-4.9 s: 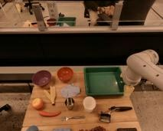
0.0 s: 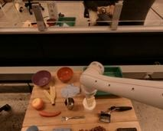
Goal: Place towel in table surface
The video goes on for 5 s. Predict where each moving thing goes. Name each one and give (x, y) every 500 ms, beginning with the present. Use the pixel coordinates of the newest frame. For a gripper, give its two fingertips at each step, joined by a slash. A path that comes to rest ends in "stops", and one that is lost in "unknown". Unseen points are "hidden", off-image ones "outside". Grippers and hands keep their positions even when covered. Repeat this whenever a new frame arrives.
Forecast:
robot's right gripper: (89, 104)/(82, 86) (85, 96)/(78, 78) (80, 94)/(73, 77) (75, 92)/(67, 76) (73, 94)/(65, 79) (71, 95)/(63, 80) (70, 96)/(61, 81) (69, 97)/(61, 82) (69, 97)/(61, 83) (68, 95)/(60, 80) (70, 94)/(62, 80)

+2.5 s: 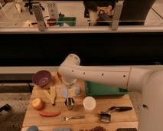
robot's right gripper: (71, 95)/(63, 80) (70, 96)/(61, 81) (69, 97)/(61, 82) (69, 97)/(61, 83) (68, 95)/(60, 80) (70, 94)/(62, 80) (70, 93)/(62, 79) (71, 94)/(63, 81) (70, 95)/(63, 82) (70, 96)/(62, 83) (70, 98)/(62, 86)

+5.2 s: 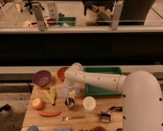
robot's right gripper: (70, 99)/(62, 85) (70, 99)/(62, 86) (70, 99)/(63, 86) (70, 97)/(62, 86) (71, 97)/(63, 86) (69, 95)/(65, 89) (68, 93)/(66, 90) (67, 92)/(66, 91) (67, 92)/(66, 91) (67, 91)/(66, 89) (67, 90)/(66, 87)

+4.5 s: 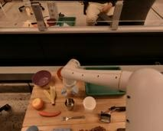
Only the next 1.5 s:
robot's right gripper: (67, 91)/(66, 89) (67, 90)/(66, 87) (67, 90)/(65, 87) (70, 93)/(63, 82)

